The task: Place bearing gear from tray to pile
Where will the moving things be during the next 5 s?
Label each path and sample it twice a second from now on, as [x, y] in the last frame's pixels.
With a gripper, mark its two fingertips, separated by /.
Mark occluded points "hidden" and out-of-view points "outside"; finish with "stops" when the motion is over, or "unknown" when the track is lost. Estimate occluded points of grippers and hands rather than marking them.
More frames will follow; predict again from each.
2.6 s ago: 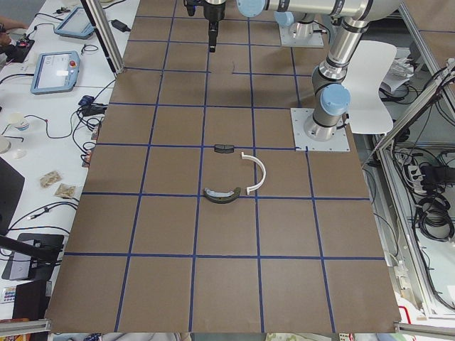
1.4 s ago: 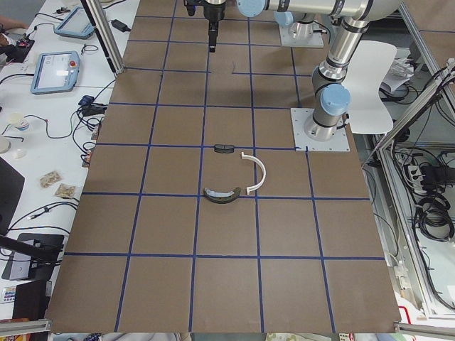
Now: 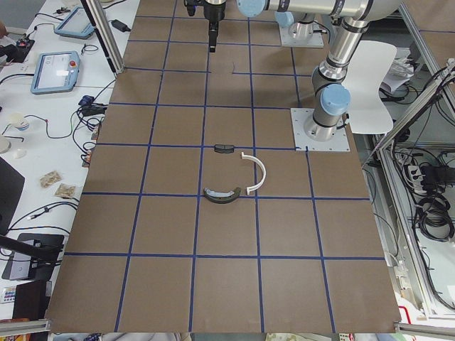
robot's left gripper: [213, 52]/[214, 38] [212, 52]/[214, 38] [213, 52]/[214, 38] [212, 52]/[213, 38] [212, 52]/[213, 38] [211, 54]/[212, 40] [207, 57]/[208, 43] [201, 59]/[202, 45] [204, 62]/[203, 50] [208, 72]/[207, 61] [214, 75]/[214, 65]
robot's right gripper: outside outside [217, 2]/[215, 0] [213, 37]/[213, 34] [216, 65]/[216, 62] [215, 70]/[215, 66] [207, 40]/[206, 31] [206, 8]/outside outside outside outside

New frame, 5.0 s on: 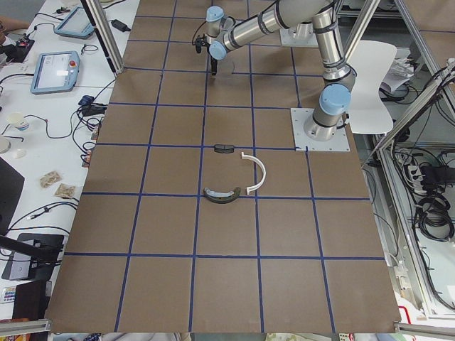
small black bearing gear: [215, 71] [214, 72] [210, 71] [202, 74] [204, 116] [206, 158] [214, 166] [217, 169] stops
small black bearing gear: hidden hidden hidden hidden hidden hidden [202, 26] hidden hidden [206, 72] [206, 72]
robot's left gripper: [213, 75]/[213, 64] [214, 75]/[214, 69] [210, 72]/[210, 70] [201, 78]/[201, 75] [190, 116]/[192, 112] [207, 159]/[208, 155] [215, 170]/[217, 163] [204, 154]/[210, 137] [195, 127]/[200, 111] [197, 107]/[200, 92] [201, 84]/[201, 70]
robot's right gripper: outside outside outside outside outside outside [203, 18]/[202, 16] [205, 62]/[205, 59] [207, 72]/[208, 69] [202, 41]/[202, 33] [211, 4]/outside

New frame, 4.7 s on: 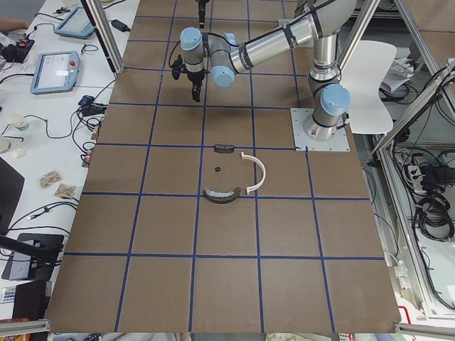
small black bearing gear: [206, 72] [206, 72] [206, 72] [206, 72] [206, 72] [206, 72] [197, 84] [200, 125] [207, 150] [213, 162] [216, 163]
robot's left gripper: [198, 99]/[200, 84] [205, 78]/[205, 65] [210, 75]/[209, 63] [207, 76]/[207, 65] [206, 76]/[206, 69] [206, 74]/[206, 71] [197, 88]/[198, 85] [202, 132]/[203, 128] [210, 160]/[211, 155] [215, 163]/[216, 159] [217, 165]/[218, 160]
robot's right gripper: [204, 26]/[204, 16] outside outside stops

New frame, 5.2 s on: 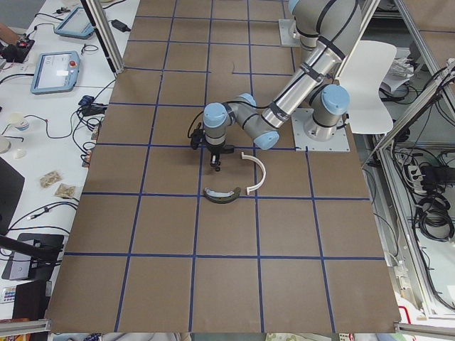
robot's left gripper: [216, 165]/[217, 160] [207, 151]/[209, 139] [196, 92]/[198, 80] [206, 60]/[208, 47] [213, 52]/[213, 39] stops

